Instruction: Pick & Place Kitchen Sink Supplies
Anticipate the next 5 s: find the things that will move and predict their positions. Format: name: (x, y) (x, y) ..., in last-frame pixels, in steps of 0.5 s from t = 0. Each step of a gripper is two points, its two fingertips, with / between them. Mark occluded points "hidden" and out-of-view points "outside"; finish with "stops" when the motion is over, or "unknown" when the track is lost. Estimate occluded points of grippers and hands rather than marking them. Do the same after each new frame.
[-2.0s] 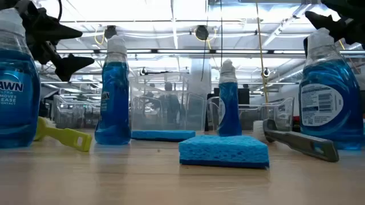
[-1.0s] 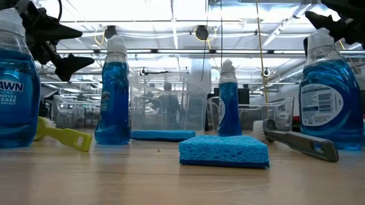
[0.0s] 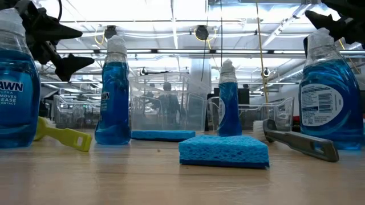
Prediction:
robot's right gripper: (320, 19)/(308, 29) (317, 20)/(305, 30) (303, 21)/(295, 31) outside outside outside outside outside outside (318, 14)/(319, 34) (310, 19)/(312, 40)

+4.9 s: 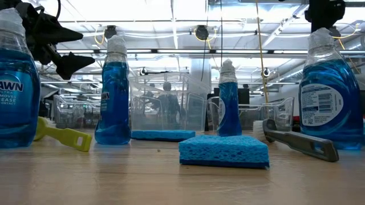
blue dish soap bottle: (330, 93) (330, 93) (330, 93) (330, 93) (330, 93) (330, 92) (327, 60) (262, 0) (250, 0) (258, 0) (264, 0)
robot's right gripper: (313, 20)/(314, 41) (305, 24)/(309, 44) (306, 35)/(310, 52) (319, 61)/(323, 78) (316, 69)/(321, 85) (317, 73)/(320, 82) (316, 40)/(319, 53) outside outside outside outside

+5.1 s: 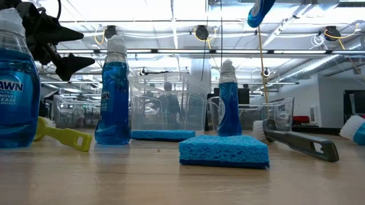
blue dish soap bottle: (265, 0) (257, 22) (262, 55) (265, 78) (263, 86) (270, 97) (270, 104) stops
robot's right gripper: outside (255, 18)/(263, 19) (255, 51)/(263, 54) (259, 74)/(266, 77) (258, 80)/(265, 82) (263, 91)/(270, 91) (263, 98)/(270, 98) stops

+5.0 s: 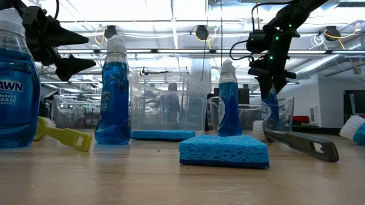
robot's right gripper: (263, 98)/(271, 98) (263, 98)/(270, 98) (261, 98)/(270, 97) (259, 94)/(268, 93) (257, 73)/(267, 75) (250, 42)/(257, 49) (250, 14)/(251, 28) outside/(250, 12) outside/(242, 14) outside/(227, 19) (221, 5)/(221, 26)

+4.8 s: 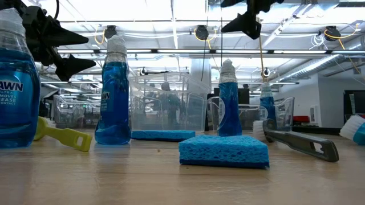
blue dish soap bottle: (229, 100) (229, 100) (229, 100) (229, 100) (229, 100) (229, 100) (227, 100) (226, 100) (226, 93) (227, 83) (231, 64)
robot's right gripper: (224, 7)/(224, 29) (226, 19)/(227, 34) (222, 37)/(229, 51) (227, 48)/(238, 61) (221, 58)/(234, 71) (222, 70)/(235, 81) (219, 77)/(233, 88) (220, 80)/(228, 87) (221, 81)/(227, 86) (225, 70)/(231, 76) (229, 39)/(231, 48)

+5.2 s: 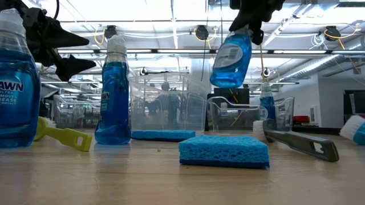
blue dish soap bottle: (233, 55) (233, 48) (231, 47) (231, 42) (235, 42) (245, 48) (248, 63) (249, 78) (251, 91) (254, 101) (254, 105)
robot's right gripper: (232, 30)/(232, 39) (234, 23)/(234, 32) (230, 28)/(234, 37) (232, 22)/(237, 33) (230, 32)/(234, 41) (245, 32)/(250, 39) (247, 45)/(252, 49) (244, 62)/(249, 64) (243, 78)/(248, 79) (246, 89)/(251, 88) (245, 90)/(250, 89)

